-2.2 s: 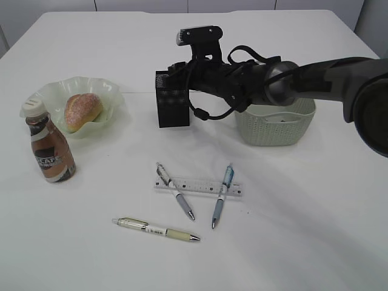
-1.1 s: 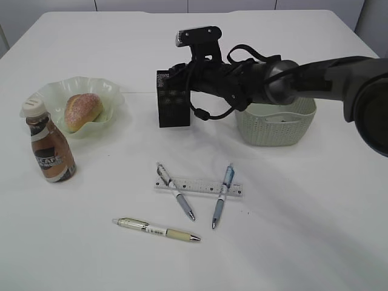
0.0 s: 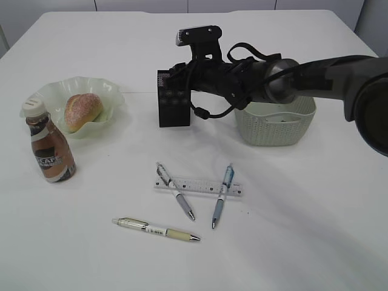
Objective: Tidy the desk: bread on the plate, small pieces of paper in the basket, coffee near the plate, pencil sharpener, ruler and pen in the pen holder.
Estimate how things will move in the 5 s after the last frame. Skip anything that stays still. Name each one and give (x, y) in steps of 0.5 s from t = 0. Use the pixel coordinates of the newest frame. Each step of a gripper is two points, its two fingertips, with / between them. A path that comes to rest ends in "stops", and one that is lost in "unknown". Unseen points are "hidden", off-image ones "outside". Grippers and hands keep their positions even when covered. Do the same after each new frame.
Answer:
robot's right gripper: (175, 74)/(188, 71) (174, 67)/(187, 63) (173, 58)/(187, 57) (170, 60)/(184, 56) (162, 59)/(175, 54) (158, 56)/(171, 52) (158, 56)/(171, 51) (156, 52)/(171, 48) (156, 56)/(175, 51) (168, 47)/(188, 41) (193, 37)/(217, 38)

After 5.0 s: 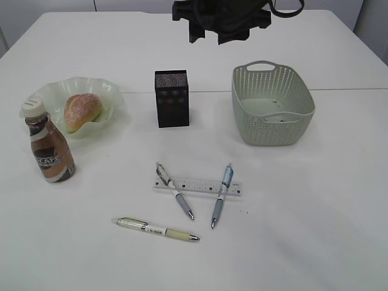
robot's right gripper: (193, 37)/(217, 38) (193, 97)/(215, 92) (189, 106)/(209, 98) (192, 108)/(206, 96) (190, 109)/(208, 97) (186, 119)/(209, 102) (191, 125)/(204, 102) (194, 167)/(196, 143) (194, 190)/(195, 167) (200, 203)/(200, 180) (202, 202)/(202, 179)

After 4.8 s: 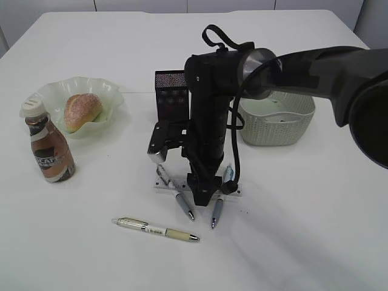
clear plastic ruler: (198, 187) (198, 187) (198, 187) (198, 187) (198, 186) (198, 186) (198, 185) (195, 176) (189, 150) (192, 119) (202, 92)
robot's right gripper: (202, 203)/(201, 180) (202, 202)/(202, 179) (202, 202)/(202, 179) (199, 198)/(199, 175) (197, 193)/(197, 176) (195, 195)/(196, 178) (194, 194)/(195, 179) (196, 193)/(198, 182) (176, 151)/(184, 142) (184, 125)/(195, 119) (184, 70)/(199, 66)

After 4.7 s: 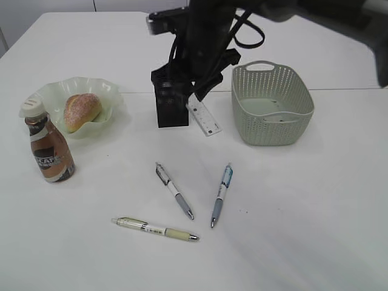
clear plastic ruler: (194, 105) (209, 82) (223, 59) (238, 35) (228, 34) (217, 33) (200, 34) (187, 34) (182, 39) (180, 40) (178, 42)
robot's right gripper: (182, 101)/(195, 96) (196, 52)/(213, 48) (238, 24)/(257, 18) (219, 16)/(236, 6) (216, 26)/(230, 18) (211, 19)/(224, 16) (194, 29)/(206, 27) (177, 27)/(188, 23) (174, 40)/(185, 36) (172, 46)/(182, 43) (171, 49)/(181, 46)

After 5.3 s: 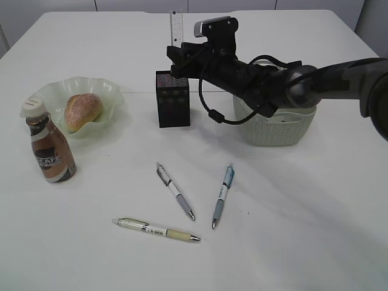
clear plastic ruler: (177, 42) (174, 73) (168, 85) stops
robot's right gripper: (171, 51)/(181, 48) (171, 59)/(183, 55) (176, 52)/(190, 49) outside outside outside (178, 9)/outside (205, 44)/(209, 24) (221, 78)/(228, 62) (221, 107)/(222, 87) (237, 120)/(237, 98)

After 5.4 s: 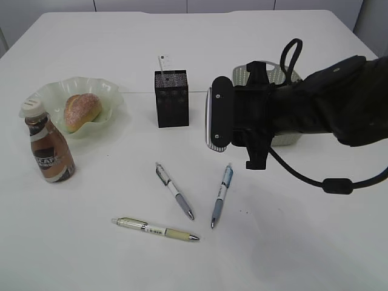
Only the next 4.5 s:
robot's left gripper: outside outside outside outside outside outside outside (64, 126)/(89, 128) (123, 127)/(146, 130) (124, 130)/(147, 134)
robot's right gripper: (224, 132)/(224, 110) (240, 123)/(231, 103) (261, 169)/(251, 149) (247, 177)/(240, 154) (224, 175)/(226, 151) (245, 165)/(257, 145) (261, 177)/(279, 163) (280, 183)/(304, 176) (283, 205)/(309, 201) (247, 204)/(274, 202)

